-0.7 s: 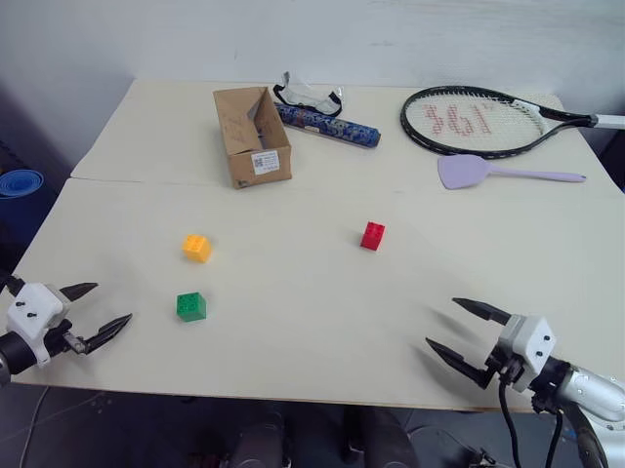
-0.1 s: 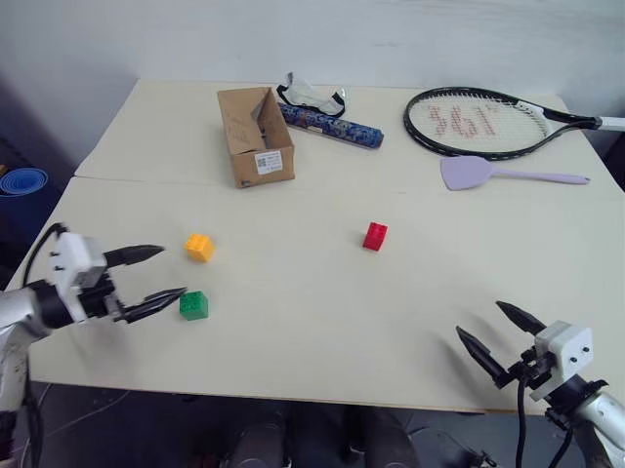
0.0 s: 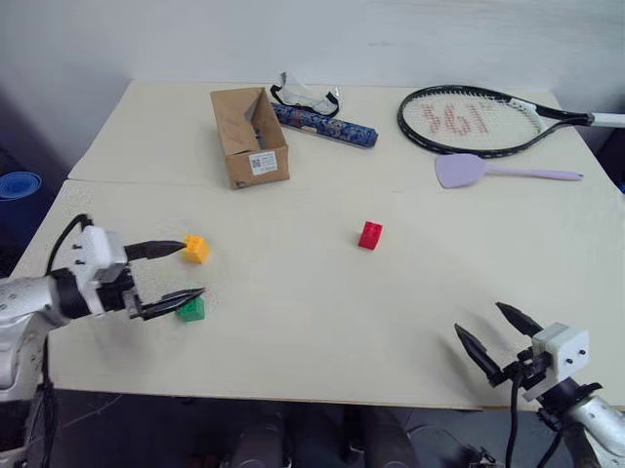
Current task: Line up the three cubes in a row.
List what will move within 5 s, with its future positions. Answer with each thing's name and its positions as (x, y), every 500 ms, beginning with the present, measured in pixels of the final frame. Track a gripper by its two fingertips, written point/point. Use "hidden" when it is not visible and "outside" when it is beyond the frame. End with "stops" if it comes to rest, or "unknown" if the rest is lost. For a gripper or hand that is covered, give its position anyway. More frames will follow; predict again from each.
red cube: (370, 236) (362, 235) (357, 233) (351, 231) (343, 255) (353, 304) (353, 303) (355, 303) stops
green cube: (189, 308) (181, 313) (174, 316) (174, 316) (176, 315) (176, 315) (178, 313) (180, 311) (180, 312) (183, 311) (254, 298)
yellow cube: (195, 249) (186, 253) (179, 255) (178, 255) (180, 254) (179, 254) (181, 253) (185, 252) (184, 252) (186, 251) (191, 249)
left gripper: (187, 245)/(206, 290) (208, 243)/(225, 288) (219, 241)/(236, 286) (215, 240)/(231, 285) (220, 256)/(232, 305) (230, 287)/(232, 341) (202, 281)/(213, 329) (100, 311)/(129, 339) (150, 292)/(165, 328) (184, 294)/(191, 324) (258, 286)/(263, 311)
right gripper: (495, 302)/(454, 323) (424, 247)/(383, 259) (375, 214)/(338, 217) (363, 217)/(338, 220) (343, 239)/(332, 253) (340, 289)/(343, 317) (352, 270)/(355, 314) (410, 280)/(403, 330) (409, 283)/(401, 337) (408, 285)/(398, 342) (431, 287)/(414, 341)

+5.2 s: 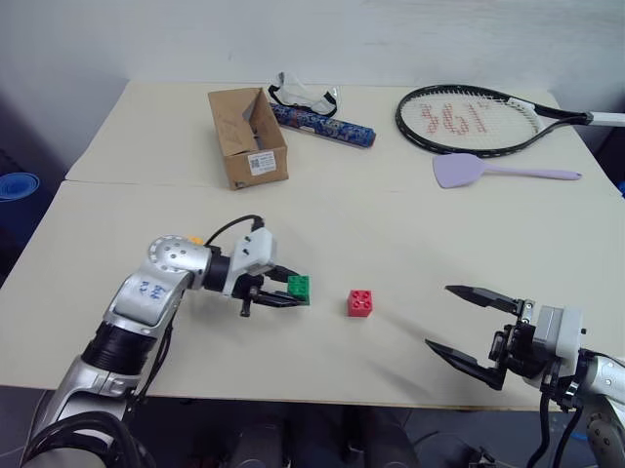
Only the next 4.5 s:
yellow cube: (193, 249) (196, 248) (198, 248) (197, 248) (197, 248) (192, 249) (196, 250) (228, 286) (240, 300) (241, 300)
left gripper: (304, 278)/(308, 301) (307, 283)/(309, 308) (296, 278)/(298, 311) (222, 270)/(239, 293) (148, 263)/(181, 274) (152, 246)/(189, 253) (189, 238)/(213, 247) (233, 273)/(238, 295) (249, 281)/(246, 313) (239, 269)/(238, 309)
right gripper: (444, 287)/(424, 339) (441, 291)/(420, 344) (433, 291)/(412, 344) (420, 275)/(399, 328) (407, 259)/(386, 312) (403, 245)/(379, 295) (411, 257)/(385, 304) (425, 283)/(401, 330) (431, 290)/(408, 339) (435, 290)/(411, 337)

